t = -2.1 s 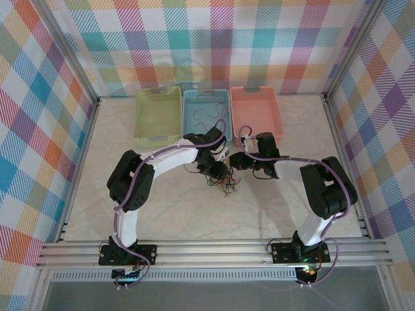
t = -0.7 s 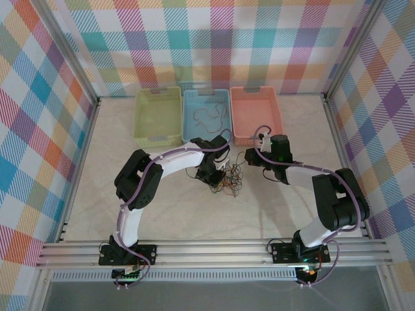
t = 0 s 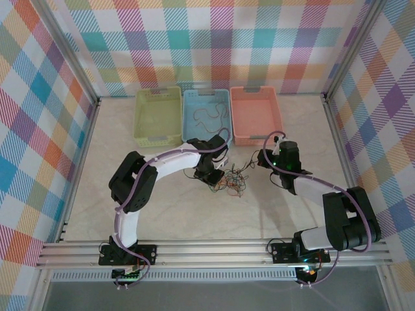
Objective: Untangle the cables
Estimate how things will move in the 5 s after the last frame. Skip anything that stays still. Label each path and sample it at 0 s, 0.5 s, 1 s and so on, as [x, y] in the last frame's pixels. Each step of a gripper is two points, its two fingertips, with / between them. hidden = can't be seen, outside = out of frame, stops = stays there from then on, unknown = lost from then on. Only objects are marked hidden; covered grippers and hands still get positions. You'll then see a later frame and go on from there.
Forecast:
black cable: [242, 169] [230, 172] [222, 173] [221, 173] [220, 172] [220, 172] [219, 167] [219, 170] [219, 171] [219, 174] [216, 172]
tangled bundle of coloured cables: [228, 181] [222, 181] [218, 181] [216, 182] [215, 182] [215, 182] [215, 176] stops
robot's left gripper: [214, 184]/[214, 184] [213, 174]/[221, 178] [211, 166]/[222, 171] [210, 160]/[220, 164] [214, 160]/[223, 164] [215, 161]/[222, 163] [210, 157]/[215, 158] [207, 156]/[210, 157] [205, 155]/[214, 157] [209, 158]/[218, 158] [200, 157]/[210, 153]
robot's right gripper: [260, 152]/[261, 152] [242, 151]/[242, 151] [227, 155]/[227, 155] [226, 156]/[226, 156] [225, 156]/[225, 156] [224, 157]/[224, 157] [223, 157]/[223, 157] [224, 157]/[224, 157] [223, 159]/[223, 159] [222, 159]/[222, 159] [216, 165]/[216, 165]

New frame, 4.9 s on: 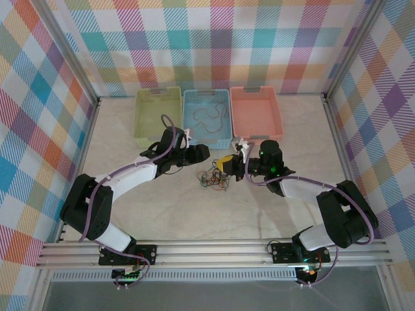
black cable: [216, 172] [215, 173] [215, 175] [215, 175] [215, 173] [216, 168] [217, 163] [217, 164] [216, 166] [212, 165] [207, 163]
robot's left gripper: [199, 156]/[209, 153] [208, 162]/[215, 158] [213, 167]/[218, 164] [214, 166]/[220, 163] [217, 164]/[217, 164] [201, 160]/[202, 160] [200, 153]/[200, 153] [198, 151]/[199, 151] [202, 152]/[202, 152] [197, 161]/[197, 161] [184, 162]/[184, 162]
robot's right gripper: [217, 164]/[217, 163] [214, 167]/[214, 167] [214, 168]/[215, 167] [215, 166]/[215, 166] [216, 166]/[216, 165] [230, 154]/[230, 154] [239, 152]/[239, 151] [232, 155]/[239, 151] [222, 162]/[229, 154] [225, 158]/[227, 157] [224, 155]/[226, 154]

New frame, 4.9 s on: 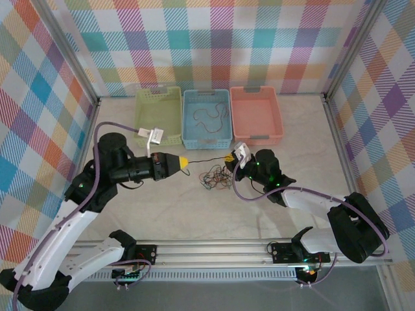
black cable: [209, 163] [199, 161] [192, 160] [188, 160] [188, 163] [196, 172] [202, 183] [205, 190] [206, 189] [212, 185] [220, 181]
tangled bundle of coloured cables: [217, 177] [224, 170] [228, 164] [227, 160] stops
robot's left gripper: [188, 161]/[188, 161] [171, 163]/[171, 163] [150, 161]/[150, 161] [149, 157]/[149, 157] [146, 166]/[146, 166] [161, 169]/[161, 169] [169, 182]/[169, 182] [173, 194]/[173, 194] [166, 188]/[166, 188] [181, 172]/[182, 172] [201, 161]/[201, 161]
robot's right gripper: [225, 158]/[227, 157] [226, 155]/[228, 153] [229, 155]/[231, 154] [230, 155]/[231, 155] [233, 152]/[233, 152] [235, 154]/[236, 154] [237, 154]/[237, 154] [242, 152]/[243, 152] [244, 151]/[245, 151] [230, 158]/[231, 158] [219, 163]/[219, 163]

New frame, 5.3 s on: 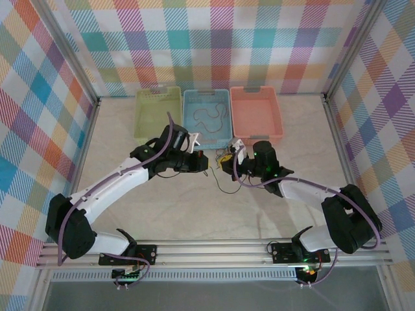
black cable: [225, 181] [223, 182] [220, 183] [215, 183] [192, 177] [175, 152] [161, 123] [161, 120] [162, 125] stops
robot's left gripper: [209, 165]/[209, 165] [193, 171]/[206, 171] [203, 173]/[216, 171] [216, 171]/[219, 170] [194, 170]/[194, 170] [157, 112]/[158, 112] [146, 78]/[147, 78] [149, 104]/[160, 100] [159, 131]/[170, 125] [177, 156]/[186, 153] [177, 155]/[186, 153]
robot's right gripper: [219, 162]/[219, 161] [218, 163]/[218, 163] [217, 166]/[217, 166] [217, 166]/[217, 166] [215, 166]/[224, 159] [216, 165]/[224, 158] [216, 165]/[224, 158] [215, 165]/[224, 158] [221, 162]/[230, 156] [225, 161]/[232, 157] [218, 166]/[225, 161]

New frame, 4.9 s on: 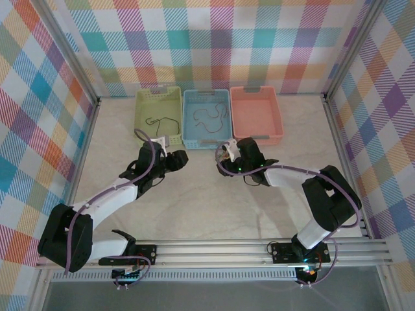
tangled bundle of coloured cables: [226, 157] [224, 159] [222, 160] [209, 168] [206, 171] [206, 171] [205, 170] [205, 167] [205, 164] [206, 163] [207, 167]
robot's left gripper: [177, 157]/[186, 155] [179, 155]/[189, 154] [179, 155]/[189, 154] [180, 152]/[191, 151] [190, 162]/[200, 159] [193, 174]/[202, 171] [198, 174]/[199, 173] [195, 169]/[195, 169] [194, 166]/[195, 166] [193, 167]/[194, 166] [188, 170]/[194, 168]
robot's right gripper: [218, 165]/[226, 160] [215, 169]/[222, 164] [219, 168]/[219, 168] [205, 176]/[205, 176] [205, 177]/[205, 177] [205, 177]/[205, 177] [205, 176]/[205, 176] [212, 168]/[212, 168] [215, 163]/[215, 163] [216, 163]/[216, 163] [214, 170]/[214, 170]

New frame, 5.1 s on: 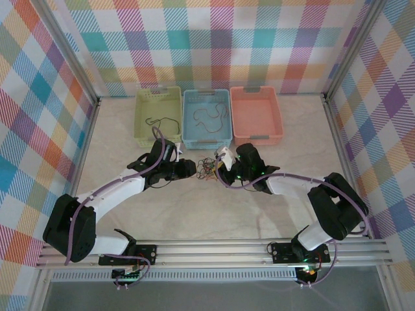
tangled bundle of coloured cables: [207, 168] [204, 170] [204, 171] [203, 172] [203, 173] [203, 172] [203, 168] [205, 160] stops
robot's left gripper: [189, 170]/[195, 169] [194, 168]/[201, 166] [196, 159]/[202, 158] [200, 169]/[206, 168] [200, 174]/[206, 174] [204, 176]/[204, 176] [187, 168]/[187, 168] [165, 160]/[165, 160] [149, 158]/[149, 158] [135, 158]/[135, 158] [128, 158]/[128, 158]
robot's right gripper: [213, 171]/[213, 170] [211, 171]/[211, 171] [211, 172]/[211, 172] [211, 172]/[211, 172] [211, 172]/[211, 172] [211, 173]/[211, 172] [219, 164]/[219, 164] [235, 156]/[236, 156] [247, 153]/[247, 153] [252, 153]/[253, 153] [254, 154]/[255, 154]

